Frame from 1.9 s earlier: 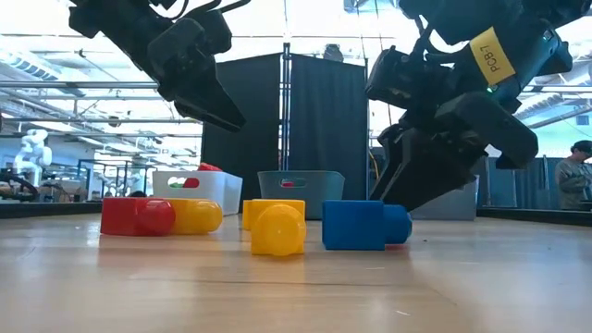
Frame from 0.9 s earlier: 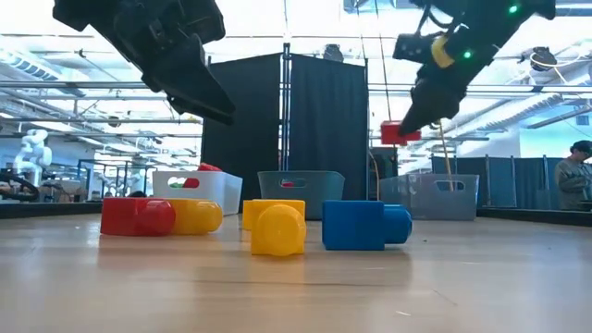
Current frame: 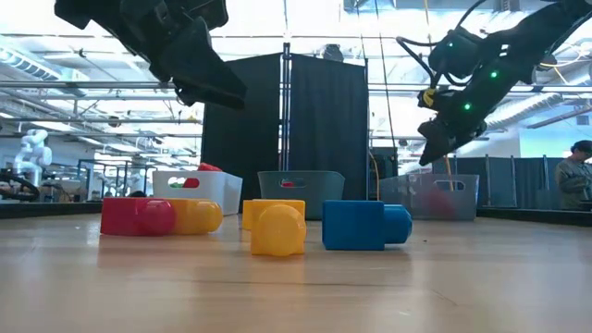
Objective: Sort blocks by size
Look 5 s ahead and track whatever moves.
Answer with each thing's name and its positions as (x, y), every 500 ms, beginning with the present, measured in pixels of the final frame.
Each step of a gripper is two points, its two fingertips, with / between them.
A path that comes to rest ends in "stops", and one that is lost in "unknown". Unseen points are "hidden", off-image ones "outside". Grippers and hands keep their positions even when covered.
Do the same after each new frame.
red block: (437, 201) (431, 206) (427, 211) (427, 211) (427, 211) hidden (427, 211) stops
blue block: (366, 225) (366, 225) (366, 225) (366, 225) (366, 225) (366, 225) (364, 185) (384, 139) (409, 130) (423, 147) (436, 172)
robot's left gripper: (244, 106)/(242, 94) (233, 105)/(231, 91) (222, 111)/(218, 96) (250, 161)/(246, 153) (263, 164)/(259, 157) (262, 165)/(258, 159) (262, 165)/(259, 159) (258, 171)/(254, 166) (261, 169)/(259, 166) (250, 182)/(247, 182) (244, 185)/(244, 189)
robot's right gripper: (421, 164)/(431, 160) (390, 143)/(398, 145) (394, 100)/(392, 112) (416, 114)/(396, 130) (390, 194)/(359, 199) (366, 228)/(350, 223) (356, 207)/(349, 206) (388, 138)/(383, 139) (404, 124)/(406, 121) (421, 147)/(426, 144) (433, 165)/(442, 160)

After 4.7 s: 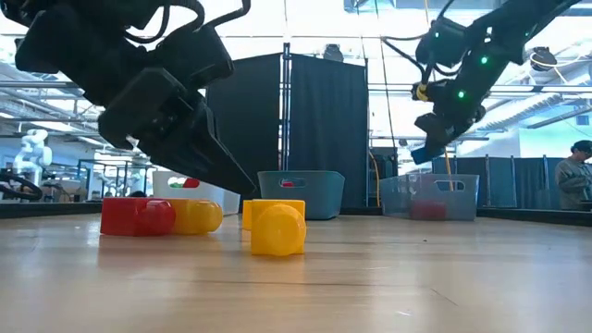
blue block: (427, 154) (442, 185) (453, 210) stops
yellow block: (266, 215) (266, 215) (267, 215) (269, 215) (271, 215) hidden hidden hidden (292, 193) (337, 161) (388, 140)
robot's left gripper: (248, 183)/(247, 185) (240, 188)/(239, 195) (243, 185)/(245, 190) (246, 202)/(250, 209) (252, 203)/(256, 210) (263, 217)/(268, 224) (263, 218)/(266, 226) (266, 204)/(268, 209) (226, 142)/(227, 141) (187, 162)/(186, 164) (167, 173)/(166, 178)
robot's right gripper: (426, 155)/(432, 152) (434, 167)/(443, 161) (382, 139)/(386, 143) (340, 118)/(337, 122) (310, 170)/(308, 171) (286, 204)/(284, 199) (274, 225)/(271, 219) (273, 223)/(272, 220) (279, 197)/(279, 196) (330, 169)/(331, 165) (390, 143)/(391, 140)

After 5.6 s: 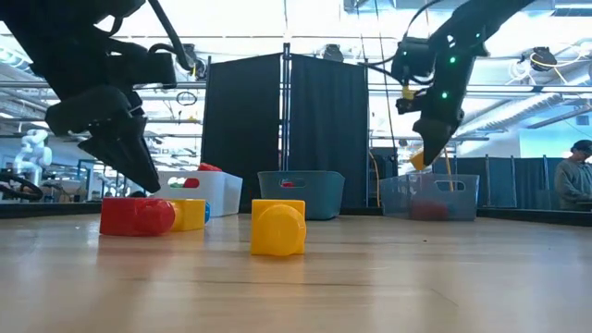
yellow block: (422, 159) (405, 203) (405, 208) stops
yellow block: (181, 215) (181, 215) (181, 215) (193, 215) (207, 215) (214, 216) stops
blue block: (192, 212) (192, 212) (192, 212) (212, 213) (236, 213) (250, 213) (255, 213) hidden (352, 174) (380, 179) (414, 186)
red block: (138, 216) (138, 216) (138, 216) (146, 217) (155, 217) stops
robot's left gripper: (155, 180)/(154, 185) (161, 175)/(160, 181) (157, 179)/(154, 186) (157, 210)/(155, 221) (218, 205)/(218, 211) (232, 197)/(233, 201) (239, 204)/(240, 209) (235, 201)/(236, 205) (221, 178)/(220, 179) (214, 182)/(211, 183) (216, 180)/(213, 181)
robot's right gripper: (427, 164)/(430, 160) (416, 166)/(424, 160) (347, 118)/(354, 119) (296, 142)/(300, 145) (273, 181)/(280, 183) (268, 198)/(271, 195) (248, 227)/(253, 218) (260, 242)/(263, 239) (323, 197)/(324, 193) (393, 154)/(394, 150) (411, 170)/(418, 167)

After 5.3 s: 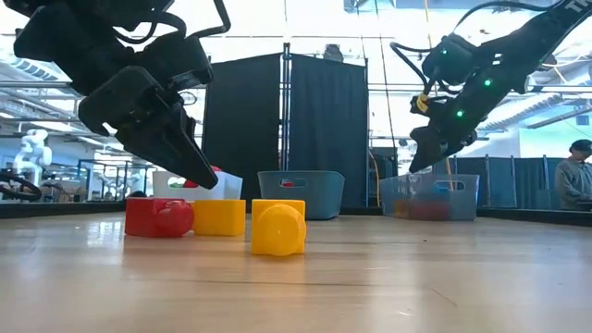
yellow block: (217, 217) (217, 216) (217, 215) (220, 216) (220, 216) (220, 216) (219, 216) (224, 216) (244, 189) (267, 156) (310, 136)
robot's left gripper: (215, 182)/(211, 182) (211, 185)/(207, 186) (198, 195)/(193, 197) (211, 185)/(209, 185) (208, 189)/(205, 188) (208, 189)/(205, 188) (208, 189)/(206, 187) (203, 183)/(201, 182) (198, 166)/(196, 164) stops
robot's right gripper: (411, 171)/(421, 167) (382, 133)/(386, 139) (357, 118)/(357, 130) (317, 142)/(317, 158) (264, 195)/(270, 206) (216, 230)/(234, 228) (218, 231)/(232, 230) (228, 227)/(236, 225) (250, 198)/(255, 197) (281, 170)/(284, 169) (316, 142)/(319, 140)

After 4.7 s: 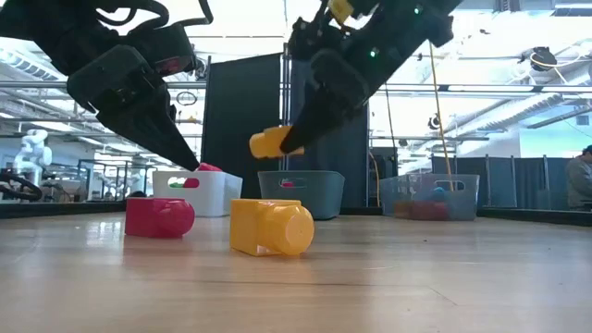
yellow block: (277, 142) (330, 133) (376, 127) (399, 147) (414, 163) (417, 186) (416, 198) stops
blue block: (430, 196) (430, 196) (430, 196) (430, 196) (430, 196) (446, 204) (456, 210) stops
robot's left gripper: (196, 166)/(194, 164) (193, 168)/(191, 167) (197, 168)/(197, 167) (199, 166)/(200, 165) (197, 168)/(197, 166) (190, 174)/(188, 171) (179, 182)/(175, 178) (166, 190)/(162, 185) (221, 140)/(215, 129) (228, 171)/(210, 165) (242, 176)/(225, 176)
robot's right gripper: (284, 150)/(287, 150) (338, 139)/(341, 138) (378, 132)/(382, 133) (401, 155)/(406, 154) (415, 163)/(422, 161) (418, 168)/(430, 164) (397, 142)/(406, 141) (374, 112)/(371, 120) (356, 97)/(339, 112) (352, 141)/(329, 156) (309, 169)/(275, 175)

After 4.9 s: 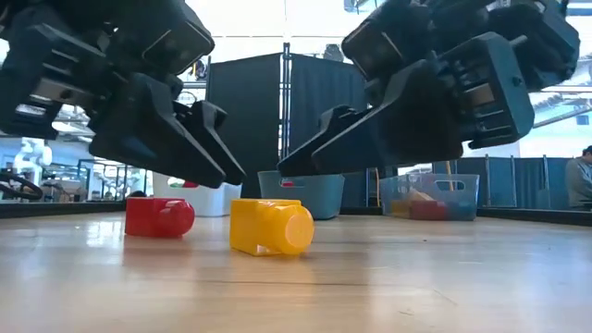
yellow block: (271, 227) (270, 227) (269, 227) (269, 227) (271, 226) (285, 226) (350, 185) (401, 121) (417, 118) (426, 152) (421, 192)
robot's left gripper: (237, 177)/(216, 176) (247, 171)/(230, 172) (247, 171)/(230, 172) (246, 173)/(229, 174) (242, 179)/(225, 181) (243, 178)/(227, 181) (237, 186)/(221, 190) (235, 189)/(220, 192) (225, 180)/(213, 179) (209, 153)/(202, 149) (175, 187)/(163, 184)
robot's right gripper: (313, 159)/(283, 168) (298, 182)/(256, 183) (305, 194)/(261, 195) (302, 225)/(256, 218) (266, 253)/(232, 241) (281, 249)/(247, 240) (356, 202)/(323, 204) (405, 137)/(383, 138) (415, 132)/(407, 127) (421, 166)/(423, 159) (415, 162)/(426, 156)

